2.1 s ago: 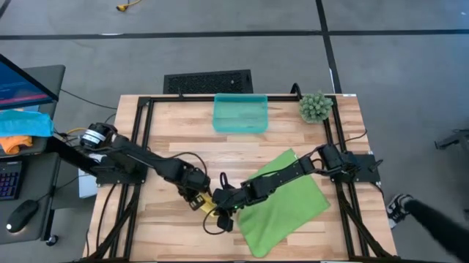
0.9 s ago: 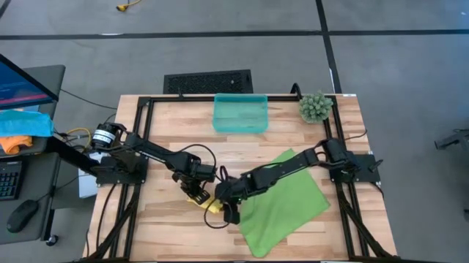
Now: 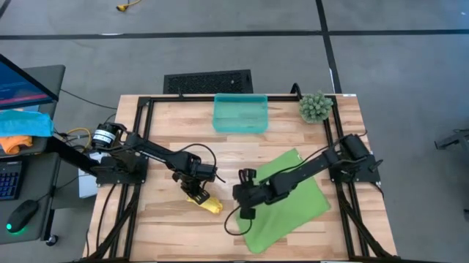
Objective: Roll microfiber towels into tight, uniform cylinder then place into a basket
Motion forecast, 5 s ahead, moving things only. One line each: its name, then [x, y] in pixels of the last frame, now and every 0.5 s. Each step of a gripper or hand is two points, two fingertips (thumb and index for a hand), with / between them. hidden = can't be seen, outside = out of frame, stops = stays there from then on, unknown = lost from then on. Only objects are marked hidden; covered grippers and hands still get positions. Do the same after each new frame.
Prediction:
rolled yellow towel: [205, 203] [205, 203] [205, 203] [205, 203] [205, 203] [206, 203] [206, 204] [208, 204] [211, 204] [214, 197] [217, 189]
robot's left gripper: [191, 196]/[192, 197] [191, 197]/[192, 197] [191, 197]/[192, 197] [191, 197]/[192, 197] [191, 197]/[192, 197] [191, 197]/[192, 197] [191, 197]/[192, 197] [192, 197]/[193, 198] [194, 199]/[194, 199] [201, 193]/[201, 193] [203, 185]/[203, 185]
robot's right gripper: [235, 196]/[235, 191] [225, 204]/[225, 199] [219, 206]/[222, 195] [214, 204]/[218, 195] [212, 209]/[216, 200] [213, 211]/[217, 203] [217, 209]/[217, 206] [217, 207]/[217, 206] [219, 208]/[219, 207] [224, 202]/[224, 201] [227, 190]/[227, 189]

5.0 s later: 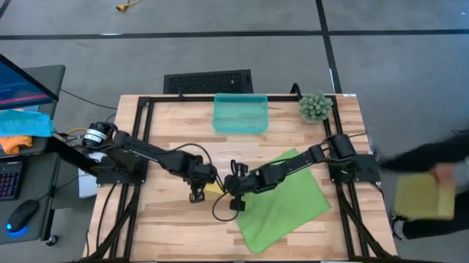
rolled yellow towel: [217, 188] [220, 168] [226, 135] [231, 113] [234, 111] [234, 120] [233, 121] [234, 123] [235, 124] stops
flat yellow cloth: [424, 197] [399, 65] [396, 21] [396, 9] hidden hidden hidden hidden hidden hidden hidden
human hand: [432, 172]/[437, 183] [410, 47]/[415, 52] [408, 6]/[413, 9] outside outside outside outside outside outside outside outside
robot's left gripper: [203, 184]/[203, 184] [210, 165]/[210, 165] [217, 133]/[217, 133] [224, 112]/[224, 112] [226, 111]/[226, 111] [223, 123]/[223, 123] [222, 122]/[222, 122] [223, 124]/[223, 124] [221, 123]/[221, 126] [222, 121]/[223, 126] [225, 116]/[226, 121]
robot's right gripper: [227, 189]/[228, 188] [231, 166]/[231, 166] [236, 134]/[236, 134] [243, 106]/[243, 105] [246, 105]/[246, 105] [246, 119]/[246, 119] [247, 122]/[247, 122] [249, 125]/[249, 124] [250, 130]/[250, 126] [249, 133]/[249, 124] [251, 132]/[251, 123]

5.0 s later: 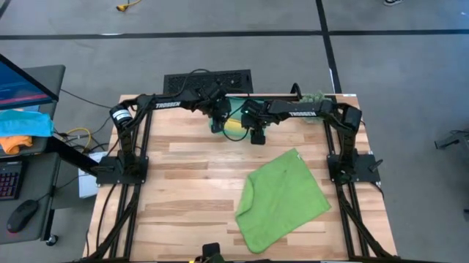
green microfiber towel: [279, 201] [279, 201] [279, 201] [279, 201] [279, 201] [279, 201] [279, 201] [279, 201] [279, 201] [278, 200] [265, 191]
robot's left gripper: [226, 116]/[226, 121] [224, 119]/[224, 125] [225, 150]/[224, 155] [227, 181]/[224, 187] [221, 187]/[219, 194] [220, 186]/[218, 193] [218, 185]/[217, 192] [228, 183]/[227, 190] [225, 188]/[223, 195] [213, 189]/[211, 196] [212, 191]/[211, 198]
robot's right gripper: [251, 132]/[251, 123] [256, 126]/[258, 117] [265, 146]/[268, 137] [259, 176]/[261, 167] [252, 174]/[256, 166] [251, 150]/[257, 142] [253, 135]/[260, 128] [253, 147]/[258, 139] [265, 170]/[270, 161] [266, 174]/[271, 166] [242, 167]/[247, 159]

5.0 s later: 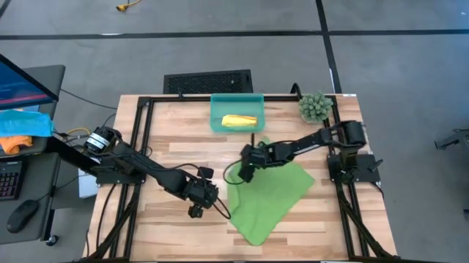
green microfiber towel: [265, 191] [258, 194] [257, 194] [257, 194] [257, 194] [254, 195] [250, 199] [245, 202] stops
robot's left gripper: [212, 191]/[211, 198] [218, 193]/[216, 200] [227, 191]/[224, 198] [224, 193]/[221, 199] [223, 187]/[220, 194] [222, 189]/[220, 195] [221, 197]/[219, 203] [212, 219]/[207, 224] [208, 223]/[204, 229] [207, 218]/[203, 224] [216, 220]/[211, 226]
robot's right gripper: [242, 167]/[247, 159] [230, 179]/[232, 169] [248, 190]/[249, 179] [252, 199]/[253, 188] [251, 198]/[252, 187] [251, 198]/[252, 187] [251, 197]/[252, 186] [252, 193]/[253, 183] [254, 187]/[257, 177] [252, 180]/[257, 172] [250, 180]/[255, 172]

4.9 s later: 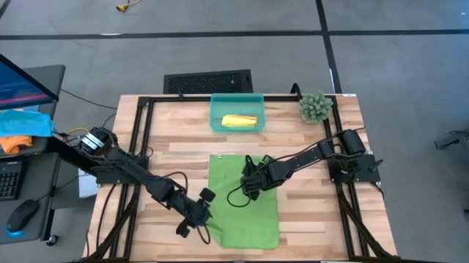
robot's left gripper: [212, 218]/[208, 224] [217, 217]/[212, 223] [221, 179]/[219, 186] [218, 167]/[217, 173] [219, 164]/[218, 170] [221, 169]/[220, 175] [221, 169]/[220, 175] [222, 175]/[222, 176] [224, 173]/[224, 173] [233, 173]/[233, 173] [229, 177]/[229, 177]
robot's right gripper: [251, 180]/[256, 171] [249, 178]/[254, 169] [251, 171]/[257, 163] [256, 170]/[262, 162] [255, 160]/[262, 153] [262, 172]/[266, 166] [264, 171]/[267, 168] stops

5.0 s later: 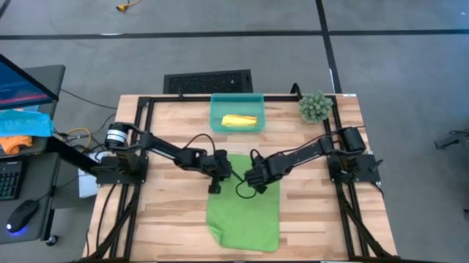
green microfiber towel: [243, 202] [243, 188] stops
robot's left gripper: [229, 177]/[229, 177] [228, 164]/[228, 164] [226, 162]/[226, 162] [221, 173]/[221, 173] [214, 208]/[214, 208] [215, 214]/[213, 217] [222, 205]/[218, 214] [221, 209]/[218, 216] [218, 213]/[216, 218] [216, 218]/[215, 218] [216, 217]/[216, 217]
robot's right gripper: [267, 173]/[268, 171] [263, 159]/[265, 157] [263, 159]/[265, 157] [261, 168]/[262, 166] [261, 197]/[262, 193] [259, 213]/[260, 210] [258, 213]/[259, 209] [258, 213]/[259, 210] [258, 213]/[259, 210] [263, 216]/[264, 213] [270, 225]/[271, 222]

